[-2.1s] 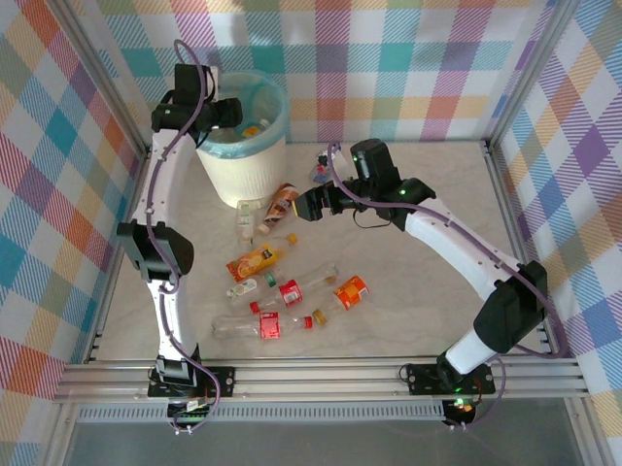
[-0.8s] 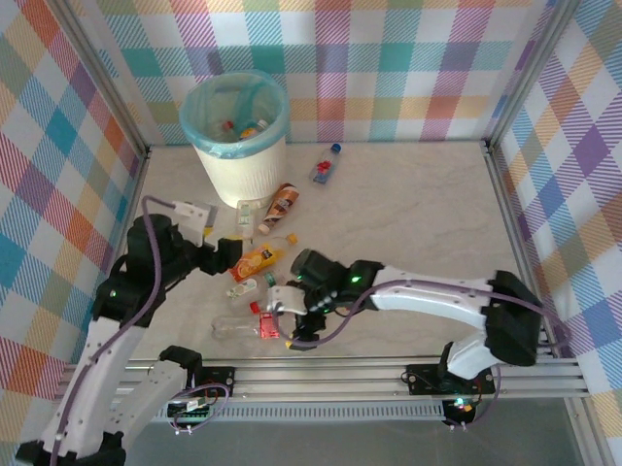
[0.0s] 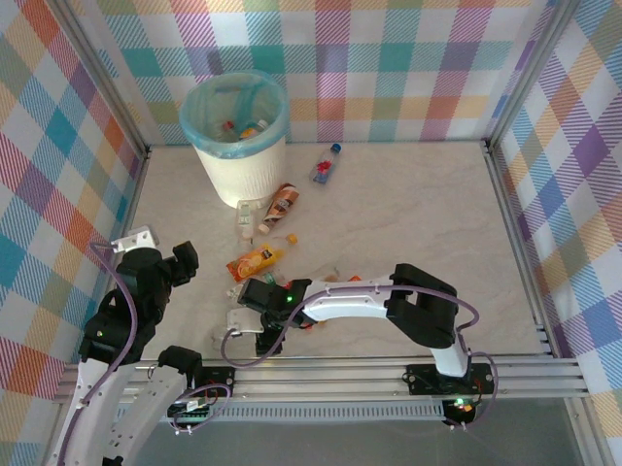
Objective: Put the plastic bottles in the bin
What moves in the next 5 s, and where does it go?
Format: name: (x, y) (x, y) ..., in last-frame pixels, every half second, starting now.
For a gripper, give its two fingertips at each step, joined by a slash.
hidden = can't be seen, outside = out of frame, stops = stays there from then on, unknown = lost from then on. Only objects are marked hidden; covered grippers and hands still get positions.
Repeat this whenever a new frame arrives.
large clear bottle with red label: (260, 328) (259, 327) (264, 279) (289, 230) (283, 220) (276, 203) (233, 96) (221, 114) (222, 126) (226, 132) (226, 132)
robot's left gripper: (151, 256)/(184, 244) (142, 250)/(177, 240) (151, 199)/(192, 200) (234, 178)/(256, 182) (258, 196)/(273, 201) (248, 175)/(263, 177) (195, 68)/(221, 64) (195, 80)/(219, 76) (203, 105)/(226, 105) (208, 129)/(228, 128) (209, 123)/(238, 118)
robot's right gripper: (259, 348)/(256, 318) (259, 346)/(256, 323) (257, 291)/(262, 267) (283, 248)/(294, 226) (276, 245)/(287, 223) (273, 234)/(298, 199) (290, 208)/(319, 174) (292, 215)/(320, 183) (292, 219)/(319, 188) (293, 225)/(318, 194) (288, 220)/(313, 189)

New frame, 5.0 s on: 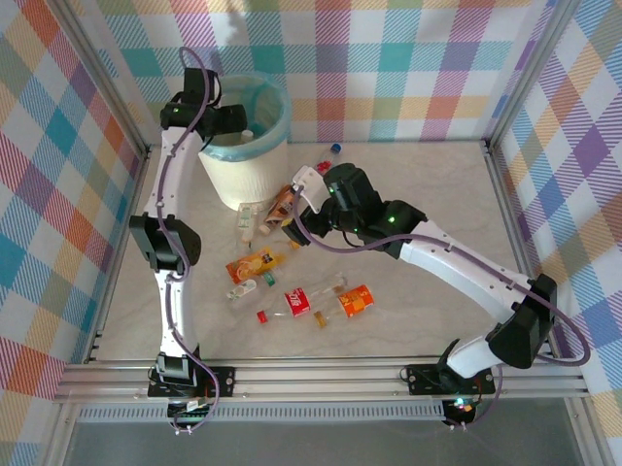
clear cola bottle with red cap: (303, 299) (303, 299) (303, 299) (303, 299) (303, 299) (300, 294) (301, 269) (302, 239) (301, 231) (300, 229) (292, 216)
clear bottle with orange label and gold cap: (347, 306) (347, 306) (347, 306) (347, 306) (347, 306) (347, 310) (347, 315) (347, 320) (348, 320) stops
robot's left gripper: (209, 123)/(238, 119) (184, 72)/(218, 67) (229, 176)/(257, 194) (210, 237)/(239, 271) (203, 241)/(233, 275) (197, 240)/(229, 274) (196, 211)/(229, 238) (247, 179)/(262, 179) (267, 187)/(279, 189) (263, 191)/(278, 194) (262, 180)/(267, 181)
robot's right gripper: (288, 221)/(313, 189) (301, 212)/(331, 187) (317, 285)/(322, 248) (307, 314)/(301, 280) (307, 318)/(299, 288) (301, 309)/(295, 289) (303, 278)/(302, 257) (297, 244)/(303, 223) (293, 241)/(300, 222) (292, 238)/(299, 219) (288, 237)/(302, 206)

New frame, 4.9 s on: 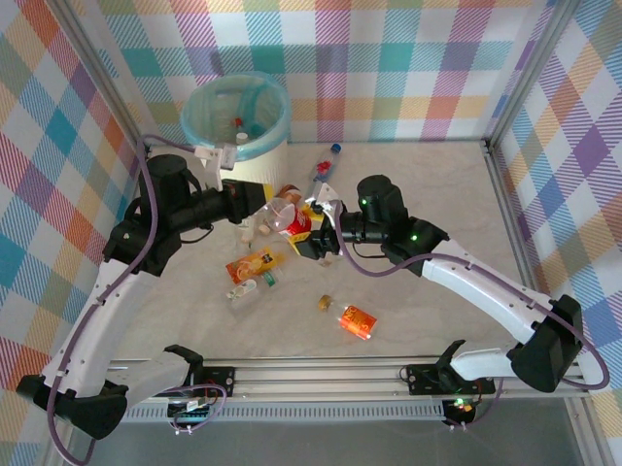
clear cola bottle with red cap: (298, 227) (261, 105) (250, 106) (252, 119) (254, 129) stops
clear bottle with orange label and gold cap: (350, 317) (353, 313) (355, 310) (354, 310) (354, 311) (353, 311) (353, 312) (353, 312) (353, 312) (353, 313) (338, 276)
robot's left gripper: (267, 188)/(270, 188) (213, 73)/(223, 72) (219, 65)/(229, 64) (231, 87)/(240, 86) (246, 108)/(254, 108) (243, 118)/(258, 116) (211, 72)/(237, 66) (245, 137)/(272, 147) (237, 196)/(260, 224) (224, 206)/(251, 235) (242, 195)/(264, 206)
robot's right gripper: (290, 238)/(299, 214) (303, 207)/(329, 173) (310, 207)/(337, 172) (309, 214)/(333, 179) (305, 221)/(328, 187) (304, 222)/(326, 189) (323, 228)/(350, 199) (350, 294)/(376, 272) (343, 315)/(368, 297) (344, 326)/(363, 313) (332, 291)/(348, 279)

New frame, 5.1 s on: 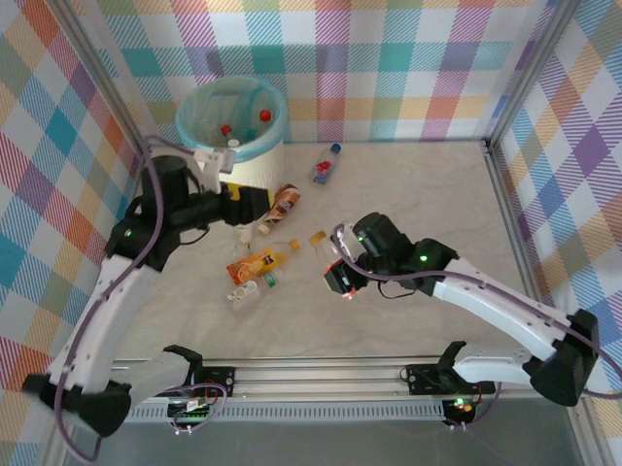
clear bottle with orange label and gold cap: (334, 266) (317, 239) (318, 235) (312, 211) (245, 134) (220, 103) (232, 115) (240, 127) (246, 134) stops
robot's left gripper: (253, 190)/(273, 194) (301, 193)/(313, 195) (310, 204)/(319, 206) (300, 176)/(309, 179) (211, 69)/(227, 69) (197, 79)/(211, 77) (220, 85)/(232, 83) (223, 104)/(244, 101) (231, 96)/(246, 92) (238, 86)/(255, 83) (258, 143)/(278, 149)
robot's right gripper: (328, 277)/(343, 265) (309, 254)/(321, 239) (307, 250)/(319, 234) (308, 244)/(335, 217) (290, 221)/(317, 189) (264, 221)/(286, 188) (267, 226)/(288, 194) (267, 227)/(288, 194) (267, 227)/(288, 194) (294, 188)/(323, 172) (316, 156)/(347, 159)

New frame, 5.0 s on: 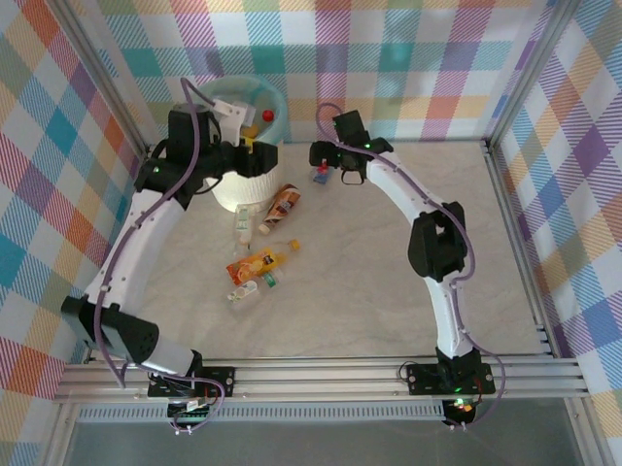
water bottle with blue cap: (326, 165) hidden hidden hidden (338, 159) (317, 176) (305, 186) (291, 169) (249, 122) (233, 113) (231, 113)
robot's left gripper: (258, 144)/(277, 150) (242, 162)/(263, 174) (241, 165)/(263, 177) (231, 161)/(255, 166) (275, 141)/(294, 139) (295, 154)/(310, 152) (291, 153)/(300, 152) (273, 141)/(281, 141) (215, 78)/(227, 78) (203, 68)/(213, 69) (215, 80)/(232, 83)
robot's right gripper: (316, 156)/(347, 159) (312, 166)/(341, 168) (322, 174)/(341, 176) (333, 174)/(350, 175) (333, 183)/(346, 180) (317, 203)/(325, 194) (309, 213)/(314, 203) (305, 208)/(321, 190) (291, 173)/(311, 154) (271, 180)/(291, 161) (271, 188)/(290, 167)

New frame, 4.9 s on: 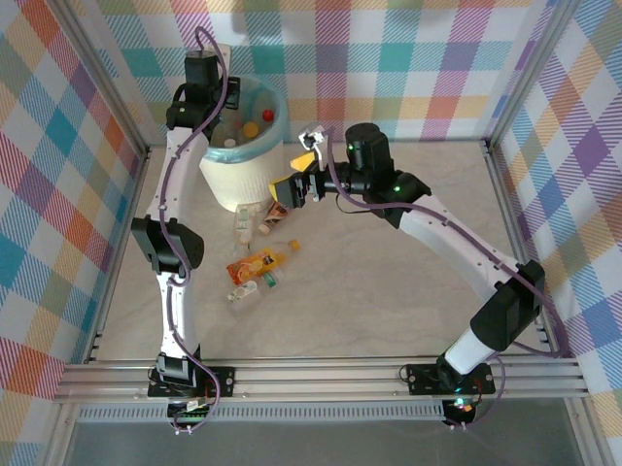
water bottle with blue cap: (229, 113) (235, 114) (240, 119) stops
robot's left gripper: (213, 79)/(229, 82) (230, 84)/(251, 87) (238, 87)/(257, 90) (235, 93)/(254, 93) (210, 85)/(235, 89) (220, 214)/(243, 222) (253, 240)/(274, 251) (278, 229)/(296, 245) (286, 232)/(300, 245) (290, 238)/(301, 249) (291, 236)/(301, 246)
robot's right gripper: (270, 186)/(290, 166) (271, 188)/(290, 167) (272, 190)/(292, 168) (273, 200)/(291, 176) (275, 226)/(292, 203) (292, 236)/(315, 235) (310, 248)/(332, 254) (341, 248)/(365, 257) (350, 246)/(374, 256) (354, 247)/(379, 257) (355, 247)/(381, 257)

